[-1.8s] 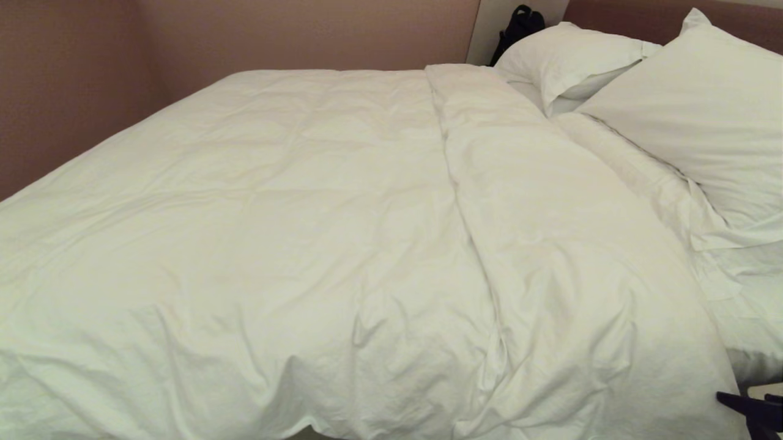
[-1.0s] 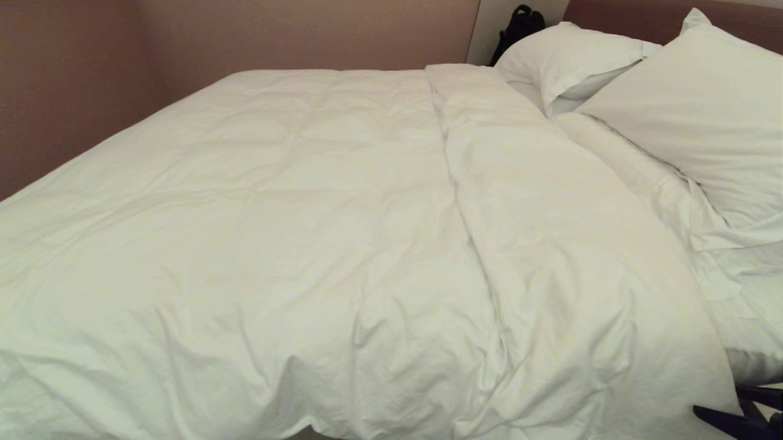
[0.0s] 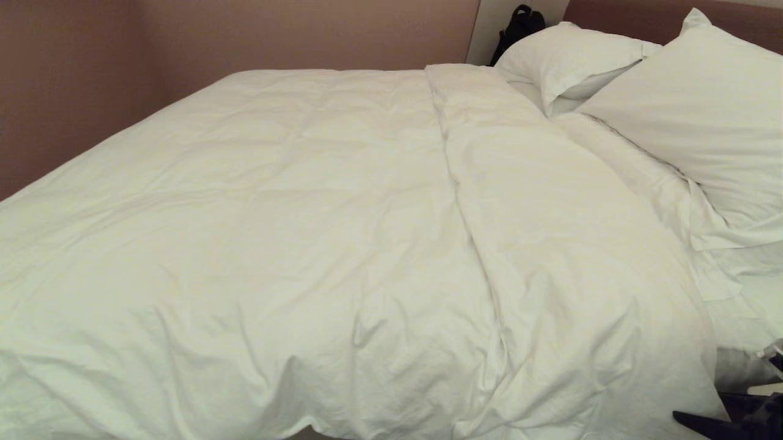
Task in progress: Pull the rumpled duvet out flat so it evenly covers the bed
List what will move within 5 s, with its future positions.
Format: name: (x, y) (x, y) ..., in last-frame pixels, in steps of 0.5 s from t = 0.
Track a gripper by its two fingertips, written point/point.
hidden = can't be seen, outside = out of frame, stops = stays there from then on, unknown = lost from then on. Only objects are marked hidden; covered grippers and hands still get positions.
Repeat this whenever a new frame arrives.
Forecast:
robot's right gripper: (685, 426)/(717, 404) (681, 426)/(713, 405) (686, 422)/(702, 411) (696, 416)/(697, 416) (711, 424)/(711, 423) (726, 431)/(727, 431) (740, 435)/(740, 435) (750, 433)/(751, 433) (758, 437)/(759, 437) outside outside/(773, 437)

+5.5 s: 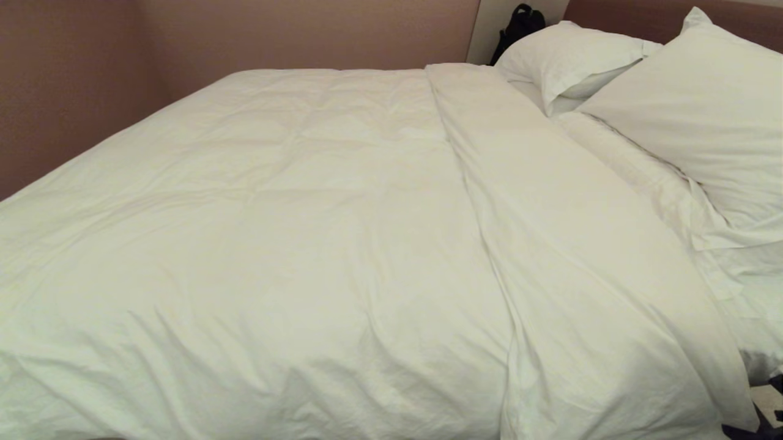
robot's right gripper: outside (770, 409)/outside outside (768, 298)/outside outside outside outside outside outside outside outside

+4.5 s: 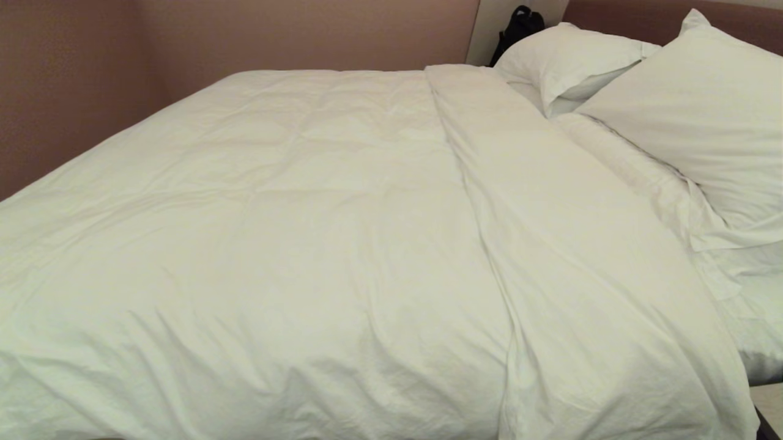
white duvet: (367, 271) (367, 271) (367, 271) (367, 271) (367, 271) (367, 271) (366, 269) (363, 260) (359, 248) (353, 242) (367, 242)

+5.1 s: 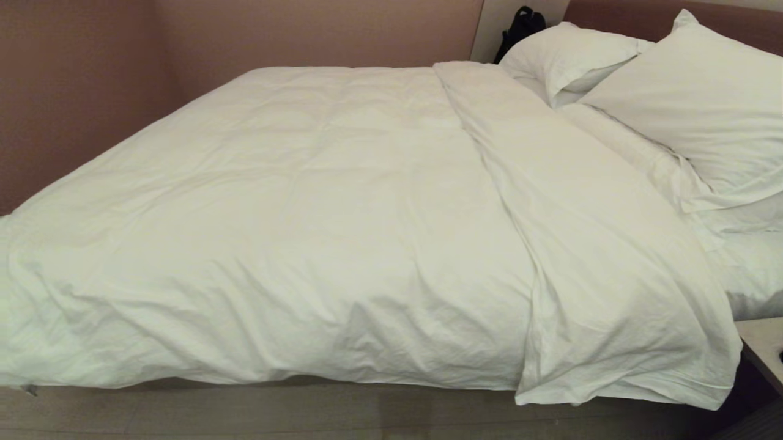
white duvet: (373, 242) (399, 241) (425, 241) (452, 240) (478, 240) (504, 240) (529, 238) (554, 237) (579, 236) (603, 235) (628, 233)

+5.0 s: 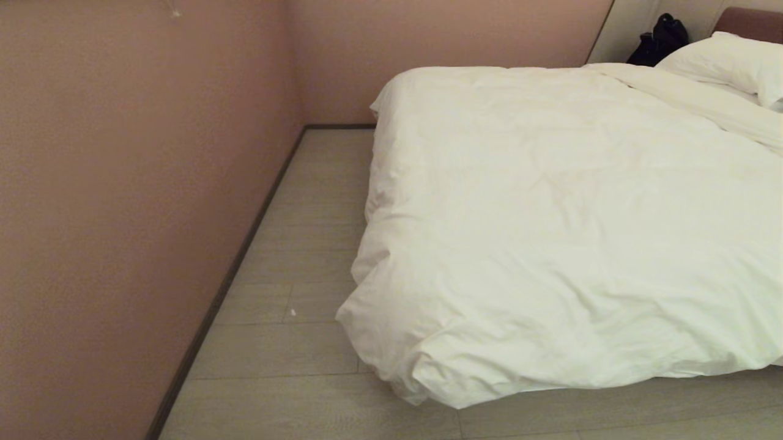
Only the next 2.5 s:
white duvet: (628, 233) (648, 233) (650, 227) (645, 221) stops

